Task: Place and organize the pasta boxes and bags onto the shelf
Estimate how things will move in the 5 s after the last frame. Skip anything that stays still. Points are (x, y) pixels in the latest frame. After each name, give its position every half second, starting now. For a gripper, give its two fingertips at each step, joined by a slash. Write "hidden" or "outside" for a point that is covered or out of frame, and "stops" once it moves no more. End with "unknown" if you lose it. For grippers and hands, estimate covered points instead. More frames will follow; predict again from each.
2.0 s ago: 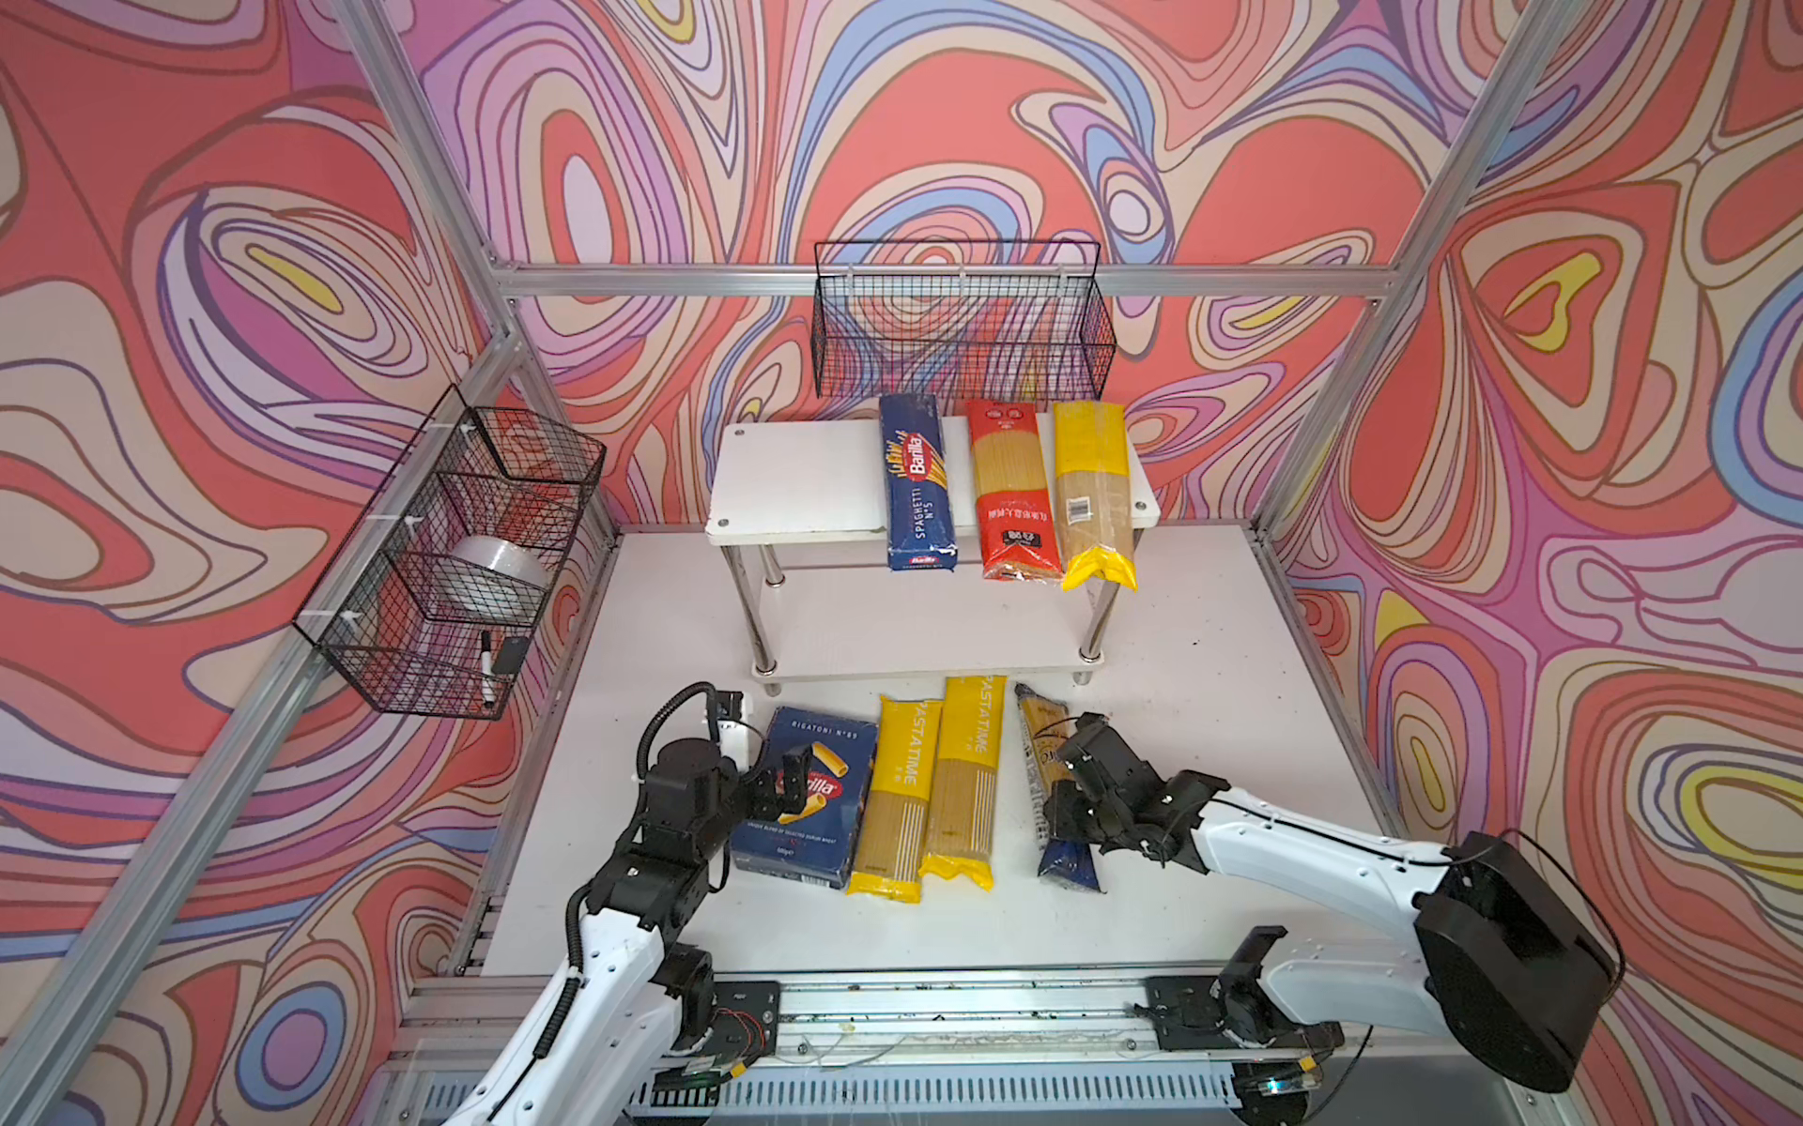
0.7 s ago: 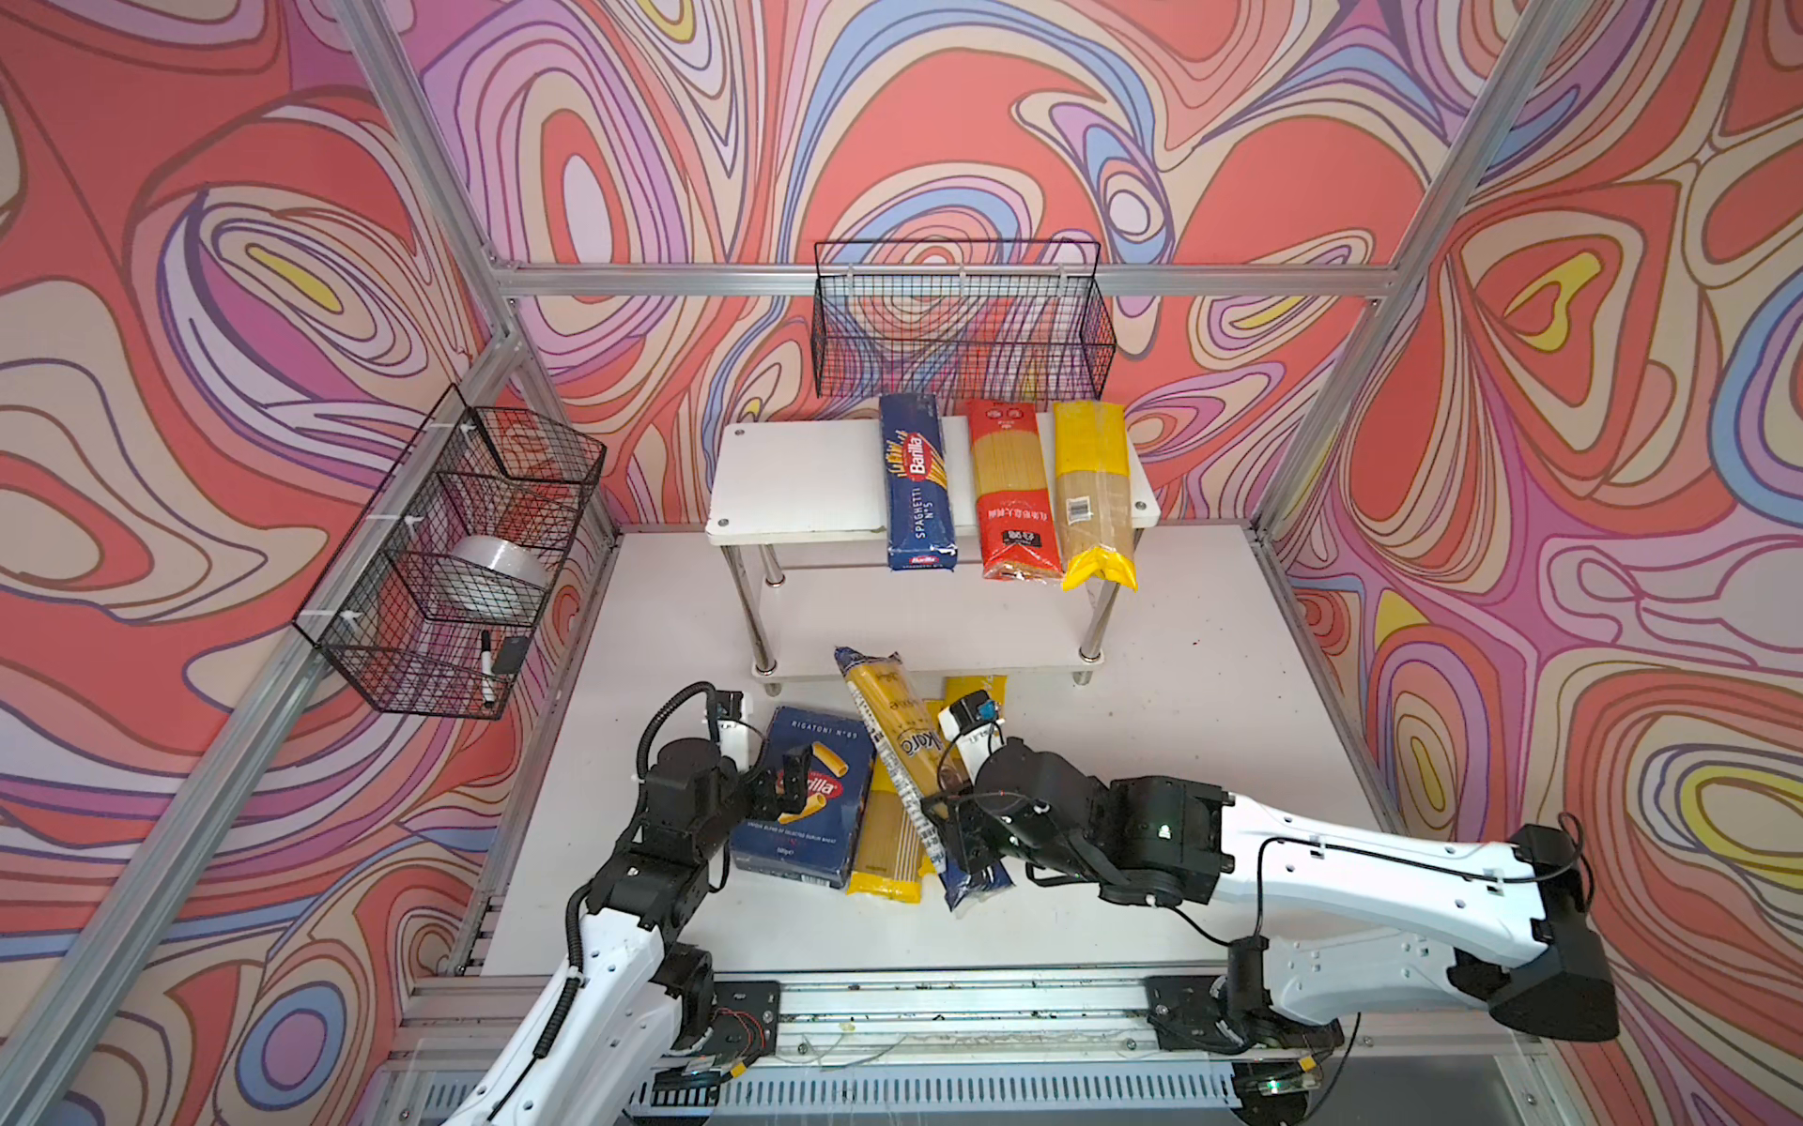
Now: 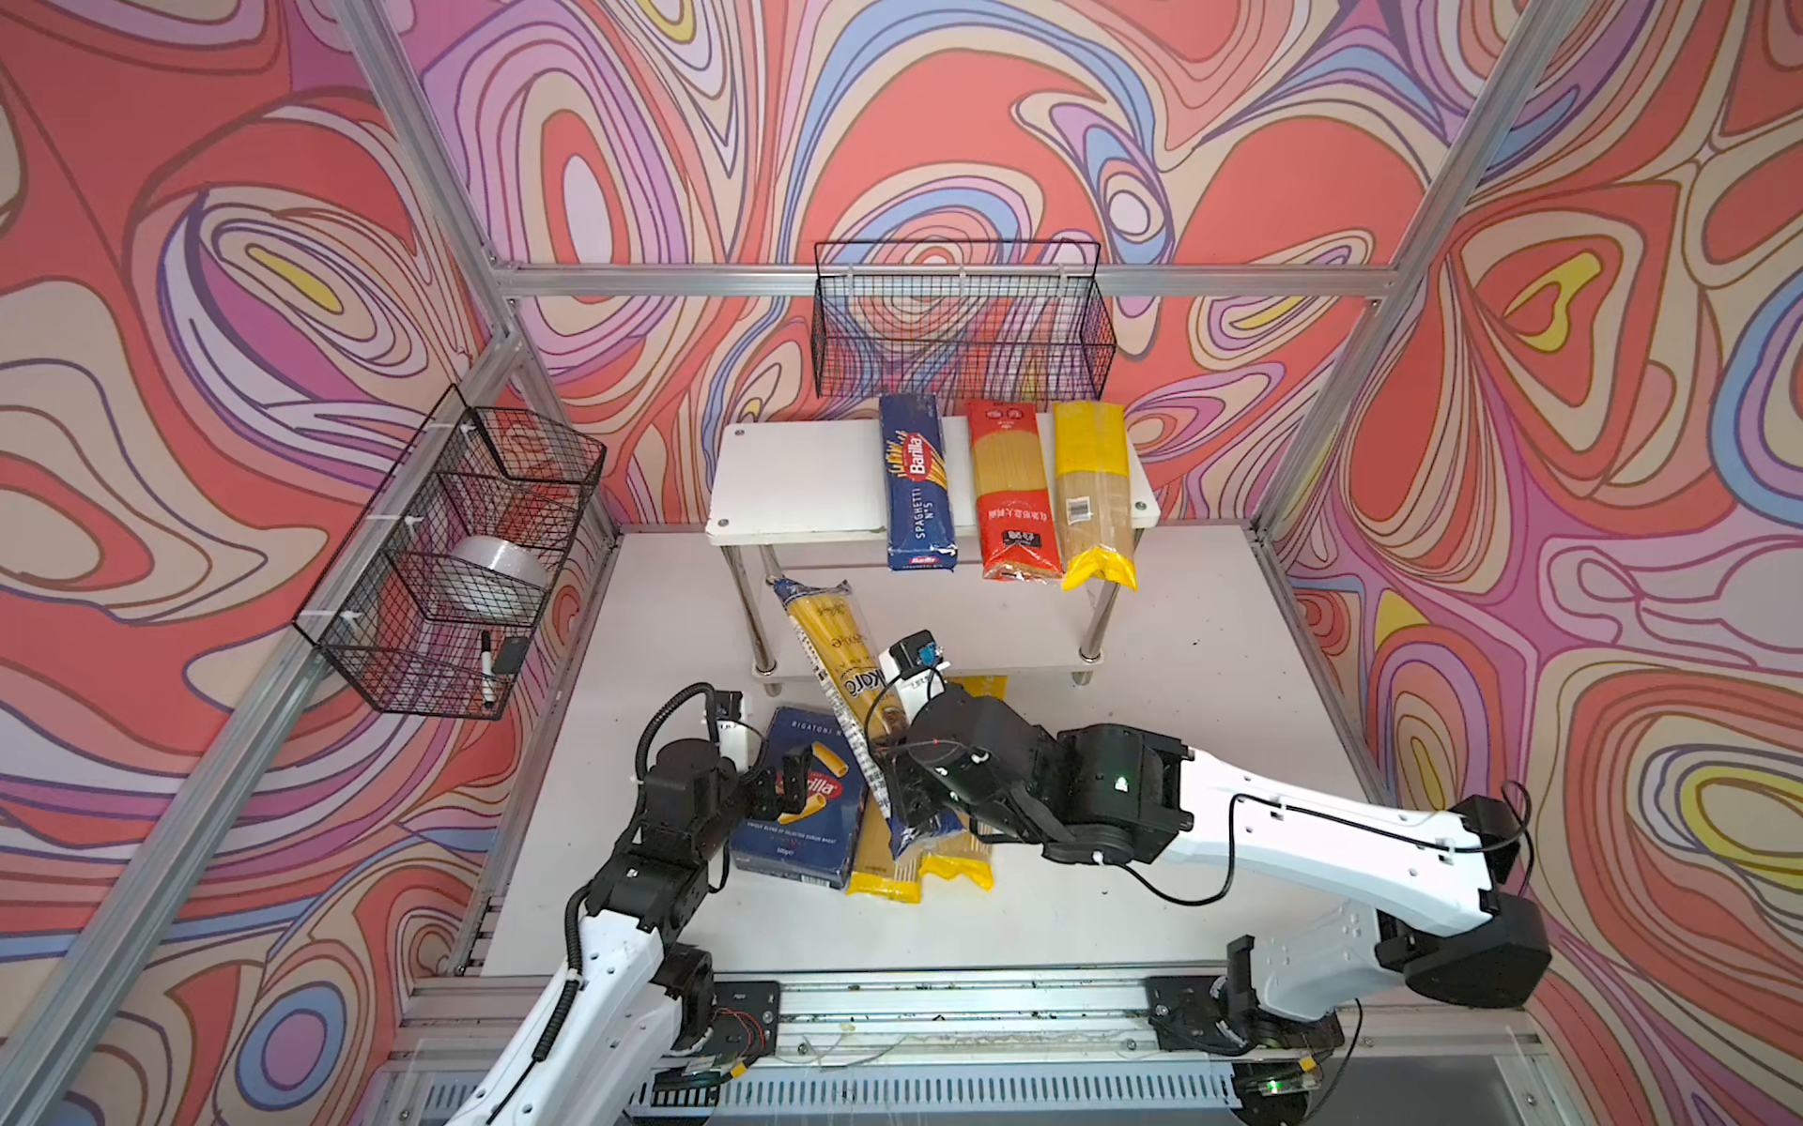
blue and gold spaghetti bag: (862, 712) (839, 676) (842, 600) (826, 543) (836, 494) (833, 479) (848, 474) (836, 505) stops
robot's right gripper: (872, 745)/(891, 736) (852, 710)/(872, 700) (852, 632)/(873, 624) (832, 581)/(853, 574) (839, 531)/(860, 526) (827, 520)/(847, 516) (840, 507)/(864, 505) (830, 477)/(867, 477) (869, 539)/(898, 531) (891, 649)/(902, 645) (865, 632)/(873, 629)

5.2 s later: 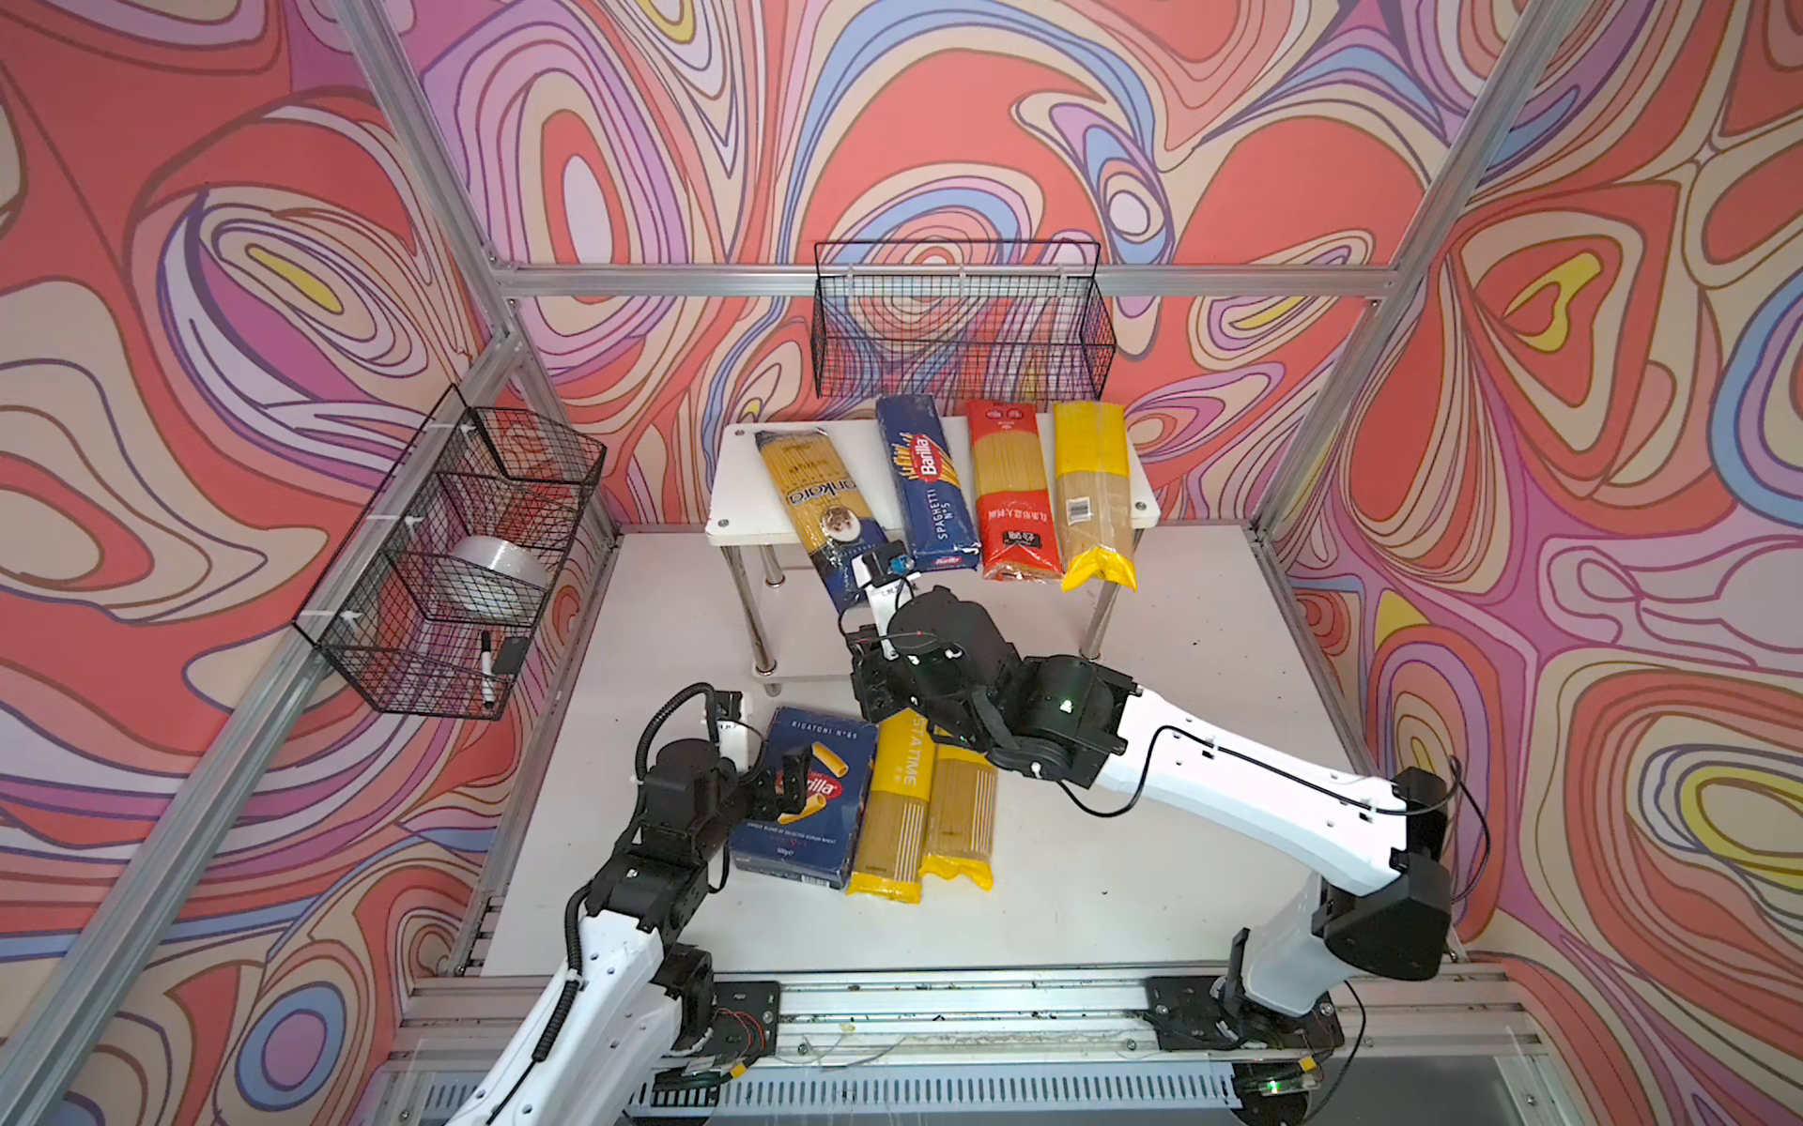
robot's right gripper: (849, 638)/(857, 634) (819, 615)/(827, 611) (790, 621)/(798, 616) (777, 601)/(785, 597) (796, 724)/(819, 700) (951, 812)/(997, 796) (951, 824)/(1019, 811) (929, 782)/(993, 780) (927, 799)/(991, 793) (950, 801)/(1015, 791) (962, 786)/(1029, 773)

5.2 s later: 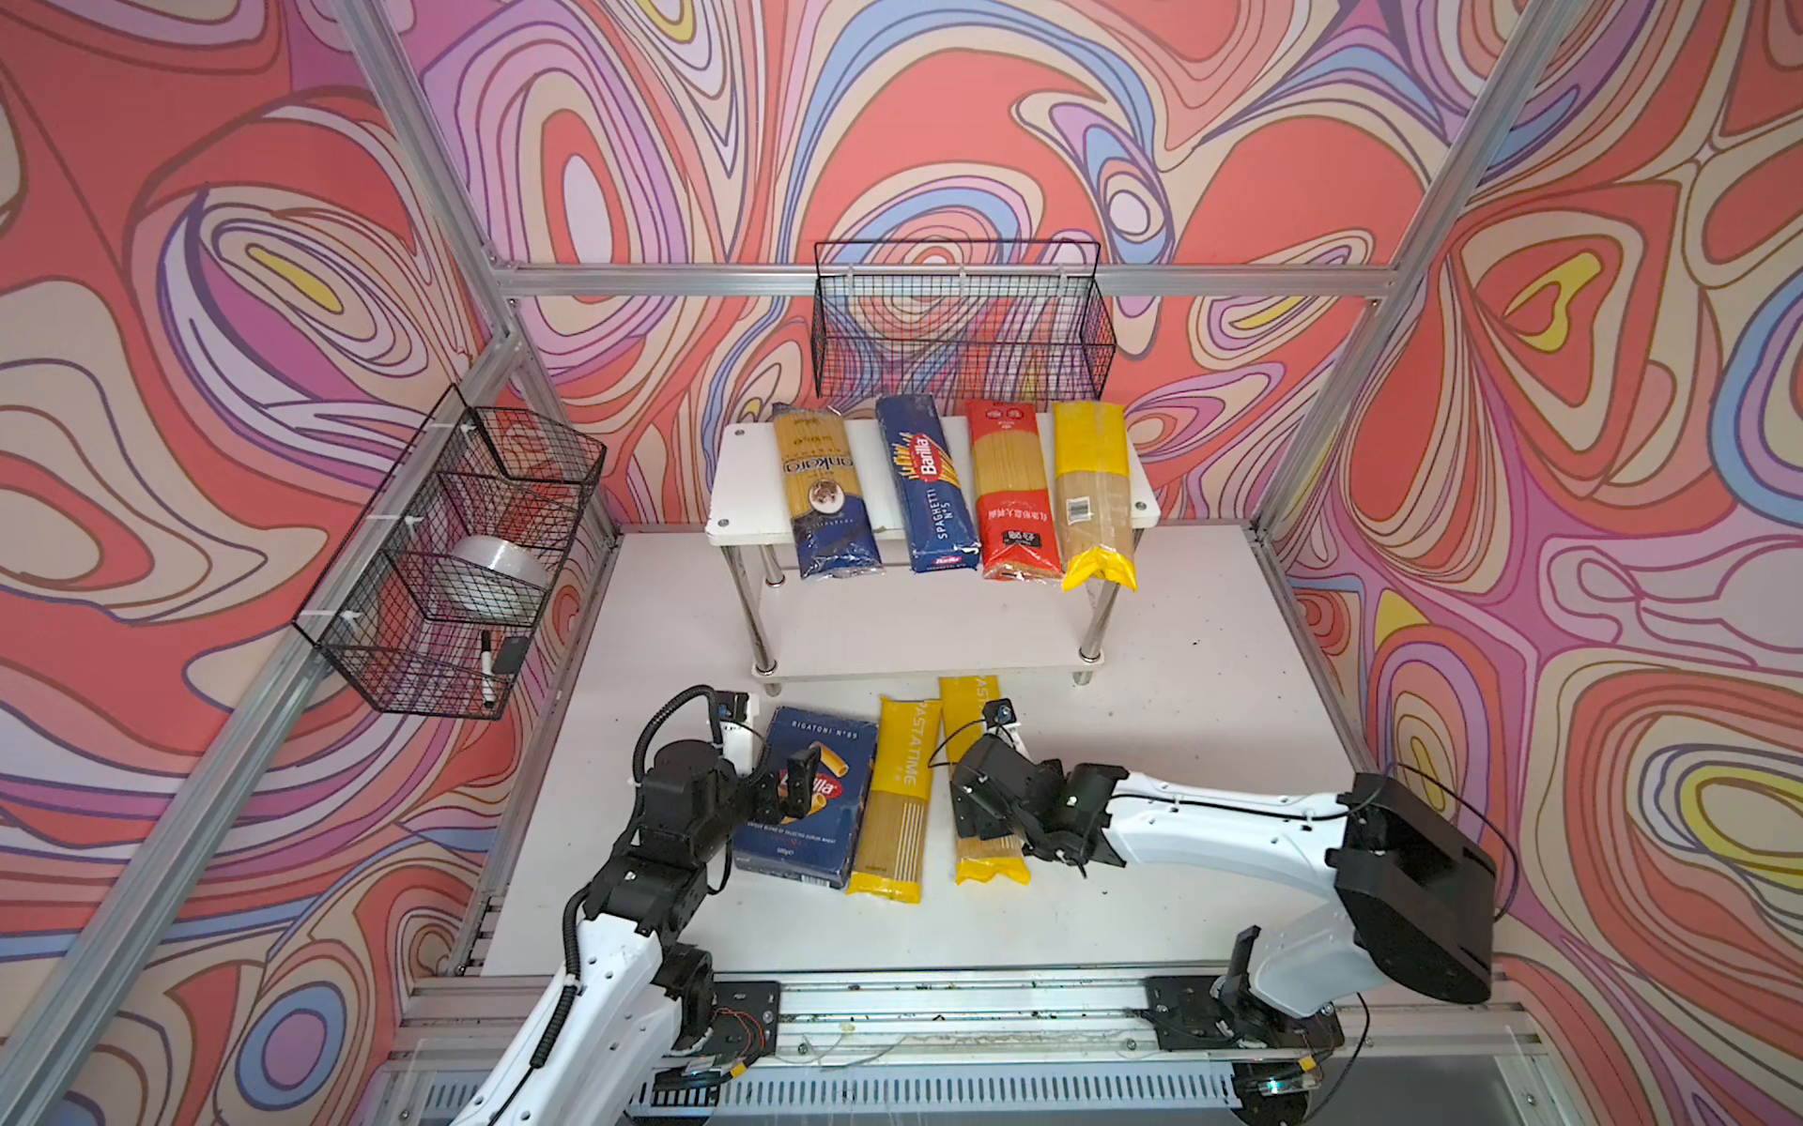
yellow spaghetti bag: (980, 780) (980, 780) (980, 780) (979, 778) (978, 775) (981, 776) (987, 782) (996, 780) (1009, 771) (1022, 729) (1033, 701)
robot's right gripper: (960, 794)/(1026, 779) (949, 797)/(1013, 786) (942, 783)/(1005, 774) (949, 776)/(1003, 770) (960, 773)/(990, 770) (965, 773)/(985, 772) (975, 786)/(991, 784) (984, 782)/(997, 781) (1000, 773)/(1013, 773) (1011, 732)/(1023, 732) (1028, 697)/(1040, 696)

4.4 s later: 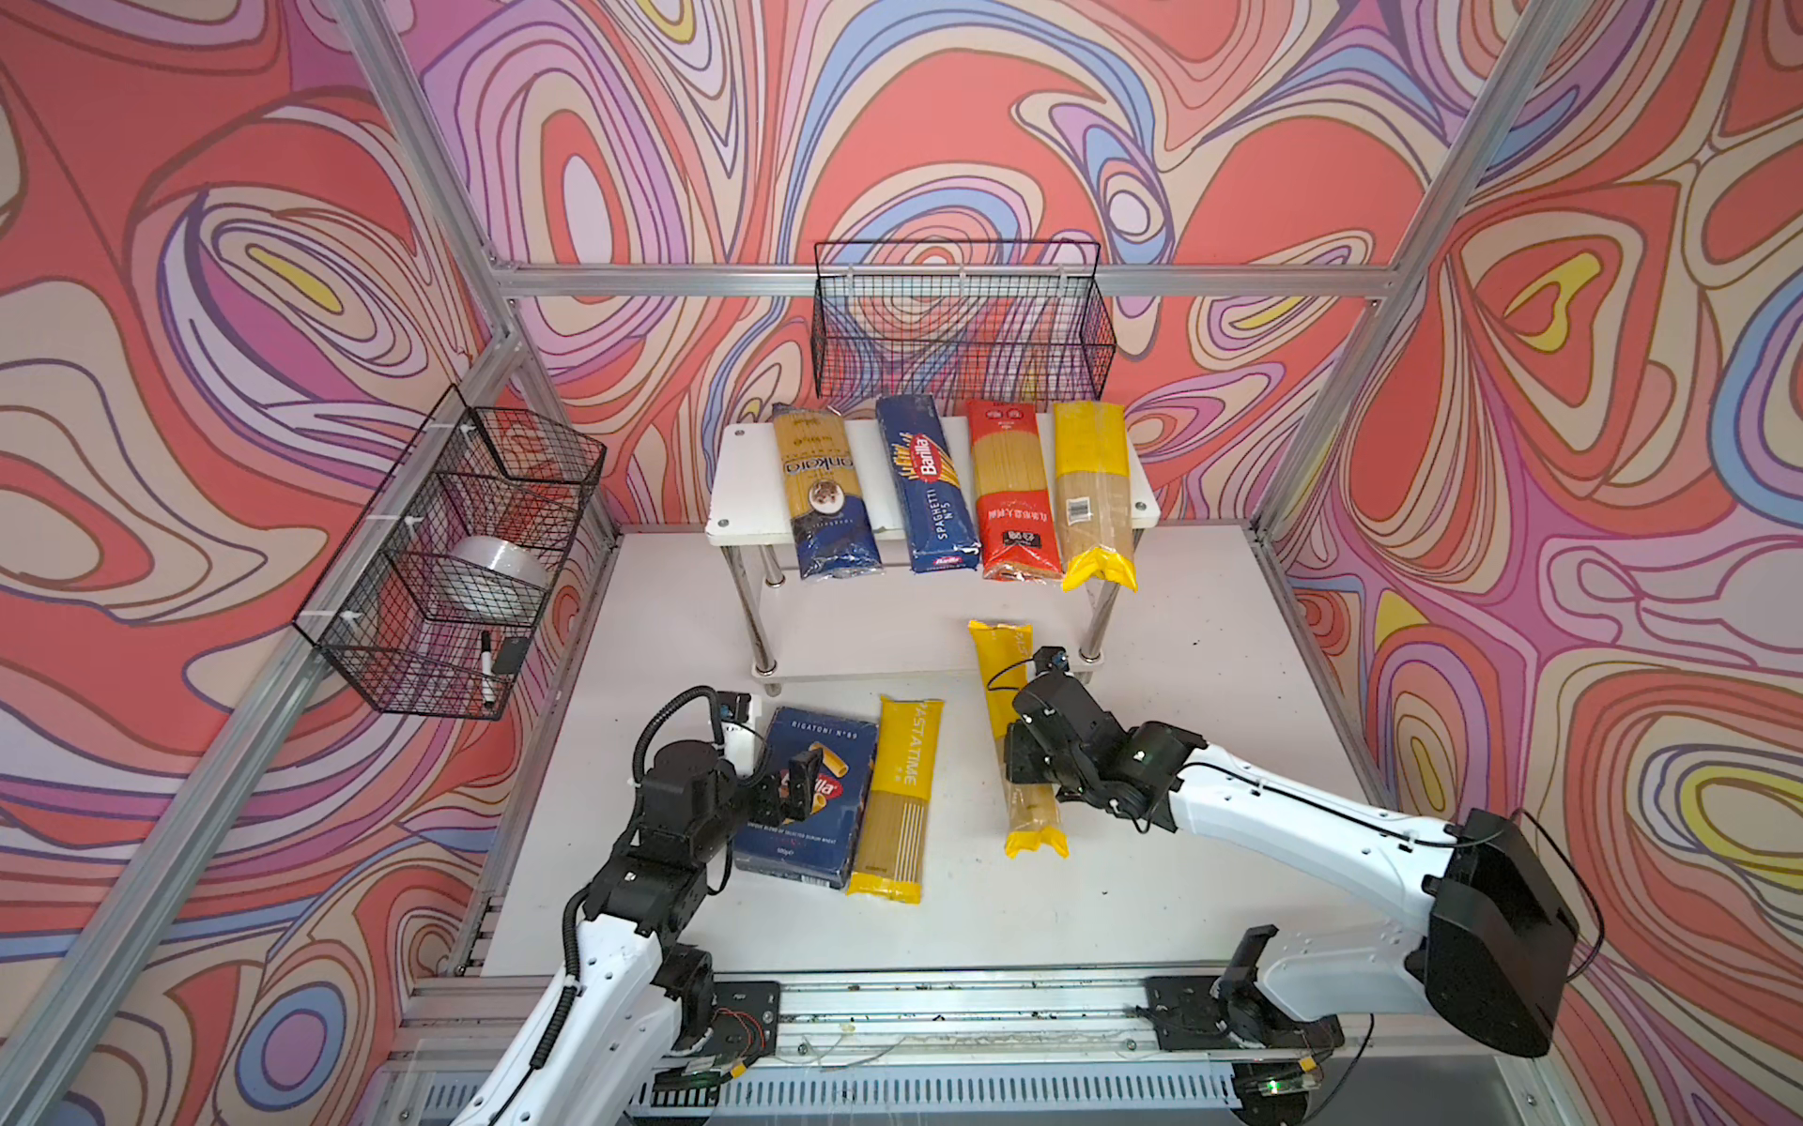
yellow spaghetti bag: (1020, 735) (1031, 707) (1042, 680) (1052, 662) (1044, 646) (1041, 631) stops
robot's right gripper: (1009, 739)/(1022, 739) (1023, 698)/(1036, 698) (1036, 685)/(1049, 685) (1048, 672)/(1060, 672) (1036, 659)/(1048, 660) (1035, 639)/(1046, 640) (1023, 633)/(1058, 636) (1040, 669)/(1082, 674) (1051, 692)/(1091, 700) (1027, 713)/(1064, 721) (1013, 721)/(1050, 728)

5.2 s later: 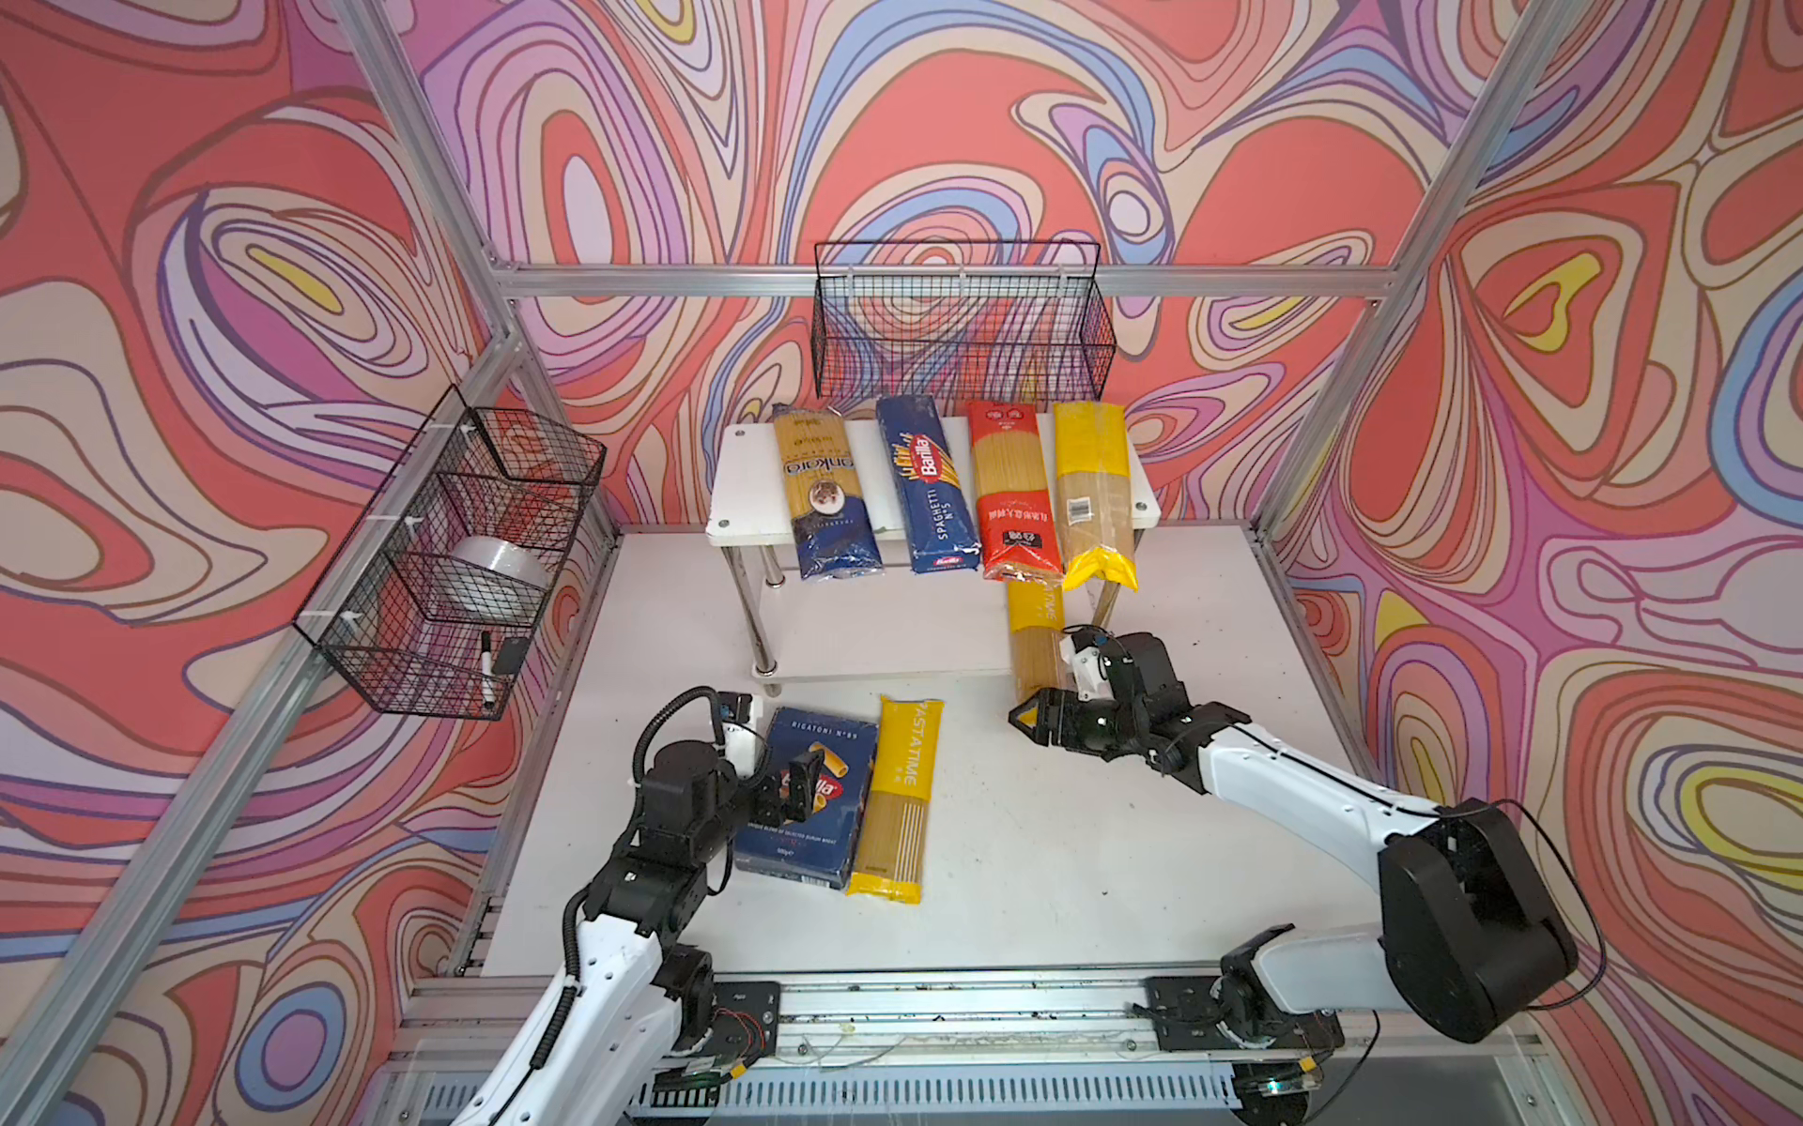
robot's right gripper: (1011, 717)/(1047, 724) (1005, 718)/(1040, 725) (1011, 710)/(1048, 717) (1006, 693)/(1043, 701) (1019, 679)/(1056, 687) (1030, 676)/(1068, 681) (1054, 701)/(1093, 701) (990, 775)/(1036, 770) (888, 790)/(946, 770) (869, 808)/(926, 786) (866, 821)/(923, 799)

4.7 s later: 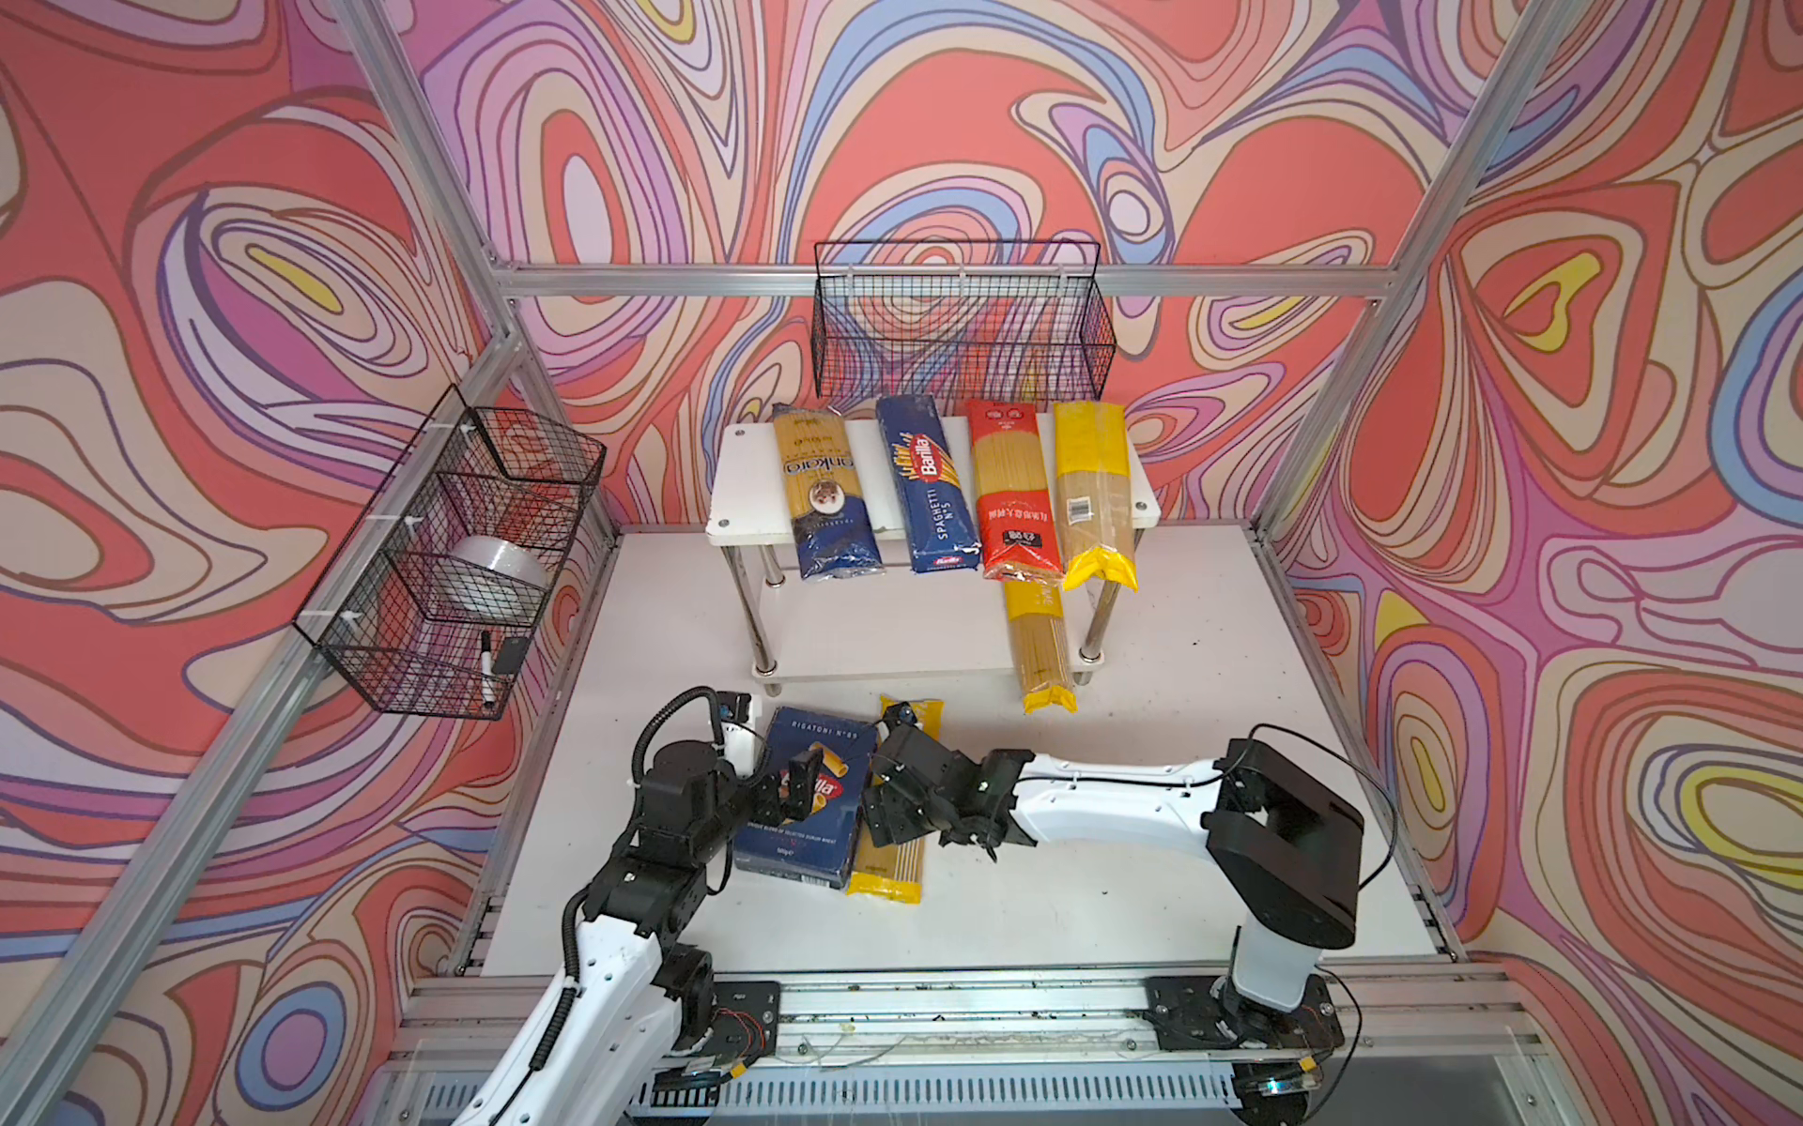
yellow spaghetti bag: (896, 799) (899, 798) (903, 797) (924, 794) (924, 794) (924, 794) (924, 794) (924, 794) (922, 794) (934, 802) (950, 807)
robot's right gripper: (865, 813)/(921, 792) (870, 819)/(926, 797) (876, 820)/(932, 797) (919, 822)/(978, 799) (923, 823)/(981, 797) (895, 834)/(957, 809) (896, 840)/(957, 815) (898, 838)/(955, 816) (904, 832)/(942, 818) (916, 832)/(943, 823) (956, 837)/(979, 831)

